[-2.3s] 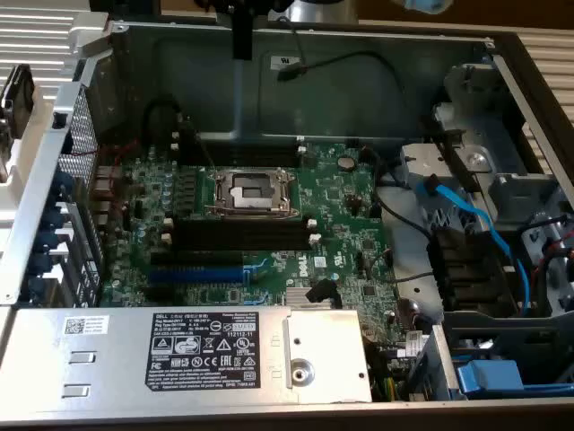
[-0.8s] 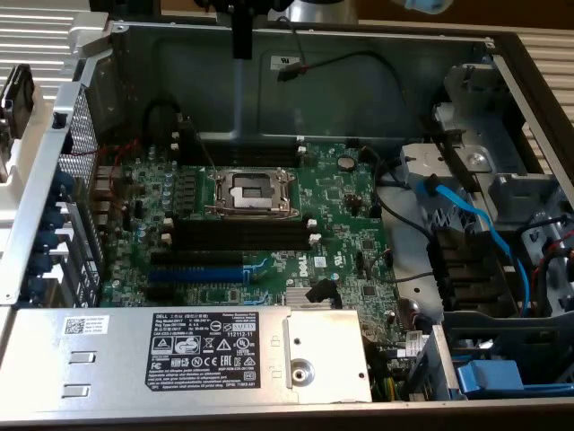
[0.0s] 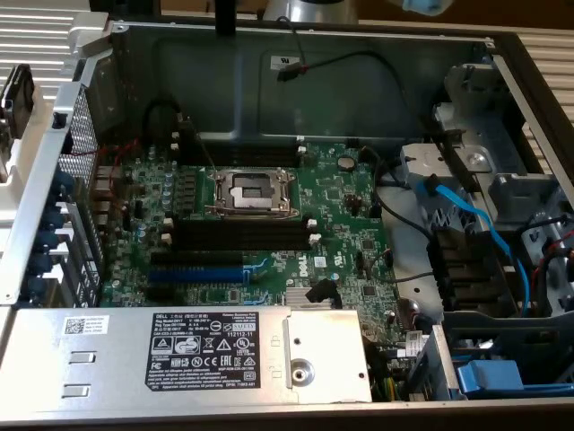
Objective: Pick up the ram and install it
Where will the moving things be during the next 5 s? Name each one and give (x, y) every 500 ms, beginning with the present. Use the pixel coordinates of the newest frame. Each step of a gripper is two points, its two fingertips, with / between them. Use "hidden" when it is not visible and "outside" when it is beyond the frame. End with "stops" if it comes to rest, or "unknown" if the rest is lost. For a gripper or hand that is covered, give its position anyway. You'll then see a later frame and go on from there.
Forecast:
gripper: (224, 30)/(224, 30) (197, 21)/(196, 21) (167, 19)/(167, 19) (146, 18)/(145, 18) (120, 17)/(119, 17) (90, 16)/(90, 16) (59, 16)/(58, 16) (27, 15)/(27, 15) outside outside outside

